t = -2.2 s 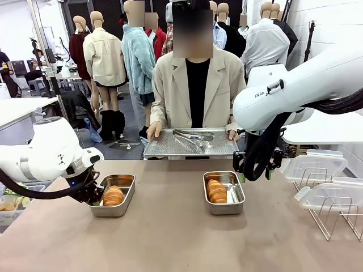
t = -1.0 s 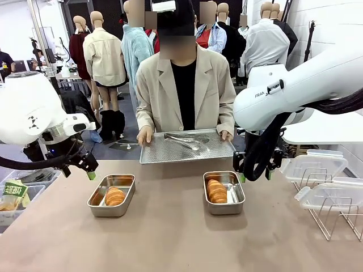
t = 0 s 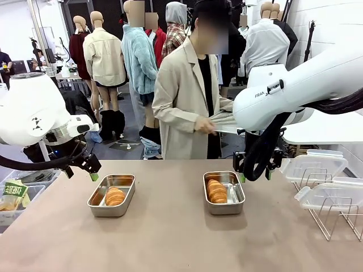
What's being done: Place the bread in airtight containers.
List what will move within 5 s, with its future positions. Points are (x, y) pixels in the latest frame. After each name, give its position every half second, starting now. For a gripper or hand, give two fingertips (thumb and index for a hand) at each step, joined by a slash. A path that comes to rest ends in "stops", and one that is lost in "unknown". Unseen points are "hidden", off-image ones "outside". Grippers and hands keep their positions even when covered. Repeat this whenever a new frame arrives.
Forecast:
perforated metal tray: (234, 122) hidden hidden (293, 113) (299, 115) stops
hand on the left: (215, 126)/(216, 134) outside outside outside (309, 122)/(307, 126) (309, 122)/(307, 127) (298, 124)/(295, 127) outside (223, 146)/(221, 150) (208, 149)/(205, 152) (193, 151)/(191, 154)

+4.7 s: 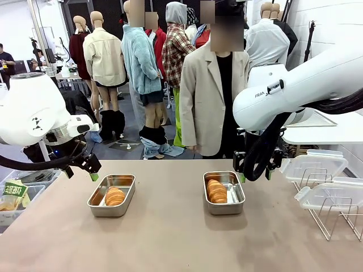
hand on the left: (198, 151)/(195, 154) (190, 152)/(188, 154) (185, 159)/(183, 162) outside outside outside outside outside outside outside outside
robot's right gripper: (268, 179)/(244, 181) (268, 179)/(244, 181) (268, 179)/(244, 181) (268, 179)/(244, 181) (268, 179)/(244, 181) (268, 179)/(244, 181) (271, 179)/(248, 183) (293, 180)/(283, 192) (292, 177)/(287, 189) (317, 174)/(330, 186) (327, 175)/(338, 191)

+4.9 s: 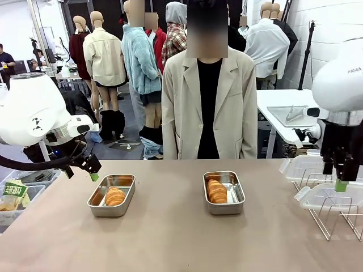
clear plastic lid: (335, 196) (335, 196) (335, 196) (334, 196) (334, 196) (333, 196) (332, 185) (318, 147) (279, 109) (253, 102) (246, 106)
hand on the right: outside outside outside outside outside outside outside outside (237, 136)/(236, 141) (253, 120)/(251, 123) (263, 113)/(259, 114)
robot's right gripper: (329, 176)/(341, 191) (328, 180)/(339, 197) (333, 187)/(341, 198) (335, 190)/(336, 192) (334, 190)/(335, 192) (333, 190)/(335, 192) (333, 183)/(334, 185) (322, 142)/(323, 144) (273, 100)/(273, 102) (246, 99)/(246, 101) (245, 99)/(245, 100)

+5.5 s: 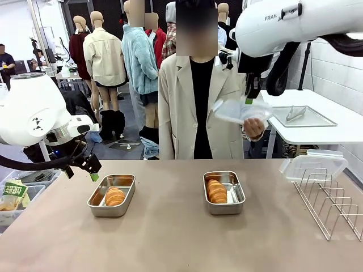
clear plastic lid: (243, 111) (243, 127) (236, 120) (230, 125) (225, 131) (224, 134) (222, 147) (223, 175) (224, 188) (225, 188) (225, 184)
hand on the left: outside outside outside (183, 131)/(179, 140) (199, 127)/(199, 135) (211, 127)/(215, 132) (205, 143)/(204, 149) (206, 168)/(195, 175) (209, 182)/(198, 190) (221, 190)/(212, 205) (216, 187)/(210, 204)
hand on the right: (260, 117)/(256, 119) (248, 128)/(247, 133) (240, 123)/(239, 126) (236, 124)/(234, 130) (236, 123)/(232, 131) (239, 126)/(233, 135) (239, 145)/(237, 151) (239, 167)/(248, 171) (239, 180)/(249, 185) (231, 188)/(247, 199) (235, 185)/(248, 198)
robot's right gripper: (249, 97)/(249, 103) (284, 96)/(291, 108) (309, 121)/(321, 131) (312, 129)/(322, 141) stops

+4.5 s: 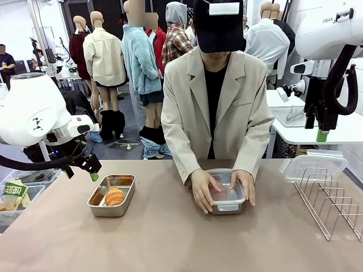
hand on the left: (221, 190)/(212, 205) (216, 187)/(210, 204) (219, 190)/(211, 206) (237, 194)/(232, 206) (242, 195)/(232, 206) (232, 175)/(229, 184) (192, 161)/(189, 165) outside outside outside outside
hand on the right: (231, 188)/(247, 199) (235, 185)/(248, 198) (232, 183)/(244, 197) (221, 171)/(228, 178) (220, 170)/(227, 178) (224, 167)/(229, 178) (233, 158)/(237, 163) outside outside outside outside

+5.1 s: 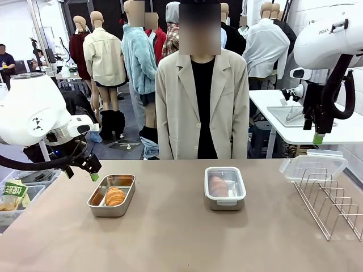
clear plastic lid: (314, 167) (314, 167) (314, 167) (314, 166) (314, 166) (315, 163) (318, 152) (300, 125) (274, 110) (257, 103) (257, 103)
hand on the right: outside outside outside outside outside outside outside (240, 124)/(241, 131) (249, 116)/(249, 120) (255, 108)/(255, 110) (254, 106)/(254, 108)
robot's right gripper: (309, 131)/(317, 144) (307, 146)/(313, 158) (303, 154)/(309, 165) (301, 158)/(306, 167) (302, 161)/(304, 165) (302, 160)/(303, 161) (305, 150)/(306, 151) (294, 121)/(295, 122) (258, 103)/(259, 104) (250, 100)/(250, 102) (249, 100)/(250, 101)

